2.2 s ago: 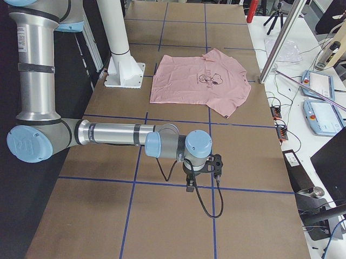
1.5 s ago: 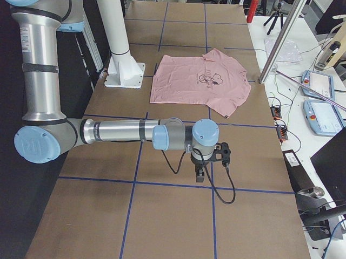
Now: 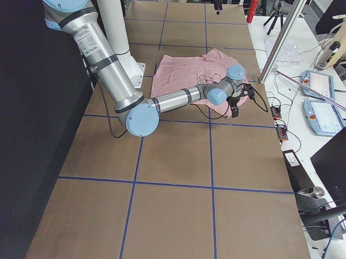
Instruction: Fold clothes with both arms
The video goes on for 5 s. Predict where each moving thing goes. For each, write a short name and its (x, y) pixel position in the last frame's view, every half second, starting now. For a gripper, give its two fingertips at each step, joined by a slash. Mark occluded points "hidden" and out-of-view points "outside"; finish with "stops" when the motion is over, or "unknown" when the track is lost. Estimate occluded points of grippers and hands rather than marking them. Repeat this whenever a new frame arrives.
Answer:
robot's left gripper: (220, 11)/(218, 15) (222, 20)/(220, 25) (223, 22)/(221, 26) (223, 22)/(221, 26) (223, 22)/(221, 26) (223, 22)/(221, 26) (223, 22)/(222, 26) (223, 21)/(222, 26) (223, 22)/(222, 26) stops
robot's right gripper: (230, 105)/(233, 117) (228, 108)/(231, 119) (226, 111)/(229, 121) (226, 111)/(229, 121) (226, 112)/(229, 120) (228, 113)/(228, 116) (229, 108)/(229, 109) (230, 100)/(230, 100) (226, 83)/(227, 83) (226, 82)/(226, 82) (226, 79)/(227, 83)

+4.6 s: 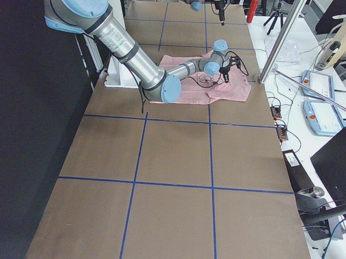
robot's left gripper: (223, 22)/(222, 26) (222, 27)/(221, 32) (215, 40)/(216, 45) (212, 46)/(214, 52) (212, 47)/(214, 53) (213, 48)/(214, 53) (213, 48)/(215, 53) (214, 50)/(215, 52) (216, 51)/(216, 51) (218, 51)/(218, 51) (221, 60)/(221, 60)
robot's right gripper: (227, 82)/(227, 82) (226, 78)/(227, 83) (218, 73)/(219, 83) (216, 77)/(217, 87) (218, 79)/(219, 89) (219, 79)/(220, 90) (219, 79)/(220, 90) (219, 80)/(220, 90) (219, 82)/(219, 92) stops

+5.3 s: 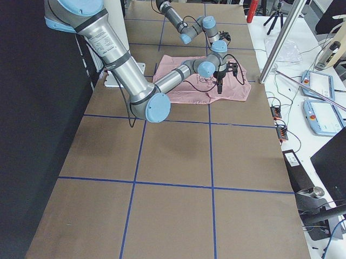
robot's left gripper: (222, 62)/(222, 62) (218, 59)/(220, 62) (205, 48)/(207, 52) (194, 39)/(195, 43) (191, 36)/(192, 40) stops
robot's right gripper: (219, 83)/(219, 93) (218, 83)/(218, 93) (211, 85)/(210, 96) (190, 91)/(189, 101) (174, 92)/(171, 102) (164, 93)/(161, 103) (160, 94)/(157, 104) (159, 95)/(156, 104) (159, 96)/(156, 105) (159, 99)/(157, 103) (158, 100)/(158, 100)

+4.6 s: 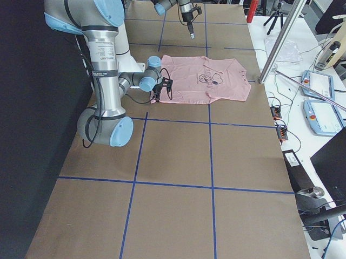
robot's left gripper: (192, 36)/(193, 39) (192, 36)/(193, 39) (186, 40)/(187, 44) (171, 49)/(174, 54) (164, 52)/(166, 58) (162, 54)/(164, 60) (162, 55)/(164, 61) (163, 56)/(164, 61) (163, 58)/(163, 59) (163, 58)/(163, 58) (163, 51)/(163, 51)
robot's right gripper: (158, 99)/(157, 103) (158, 99)/(158, 100) (159, 95)/(159, 95) (160, 92)/(160, 92) (162, 92)/(161, 92) (162, 91)/(162, 92) stops

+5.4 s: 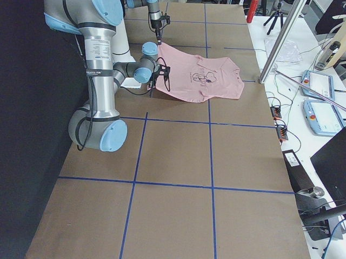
pink t-shirt: (195, 76) (190, 76) (188, 77) (193, 78) (198, 78) (201, 79) (203, 79) (206, 79) stops
robot's left gripper: (160, 45)/(160, 45) (154, 43)/(154, 43) (155, 41)/(155, 41) (172, 41)/(172, 41) (186, 44)/(186, 44) (199, 48)/(199, 48) (206, 51)/(206, 51) (211, 54)/(211, 54) (214, 53)/(214, 54) stops
robot's right gripper: (154, 88)/(154, 88) (140, 82)/(140, 83) (151, 78)/(151, 78) (168, 76)/(168, 76) (187, 76)/(187, 76) (203, 81)/(203, 81) (216, 86)/(216, 87) (226, 87)/(226, 87) (228, 89)/(228, 89) stops

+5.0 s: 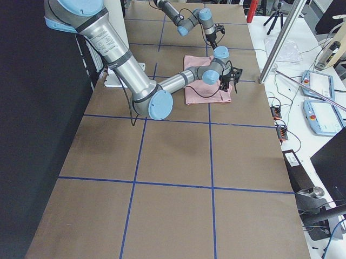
pink t-shirt: (208, 80) (208, 80) (208, 80) (208, 80) (208, 80) (208, 80) (207, 80) (197, 85) (186, 91) (177, 95) (170, 97)
robot's left gripper: (215, 53)/(216, 55) (214, 50)/(217, 55) (214, 50)/(217, 55) (214, 49)/(217, 54) (214, 49)/(217, 54) (214, 49)/(216, 54) (213, 49)/(216, 53) (213, 48)/(216, 53) (212, 48)/(214, 52) (208, 49)/(210, 53) (204, 50)/(206, 55)
robot's right gripper: (227, 89)/(226, 91) (225, 83)/(221, 92) (204, 87)/(201, 98) (191, 94)/(188, 104) (189, 96)/(186, 106) (189, 98)/(186, 106) (187, 102)/(187, 102) (185, 101)/(185, 102) (162, 106)/(162, 107) (138, 105)/(138, 105) (132, 94)/(130, 100)

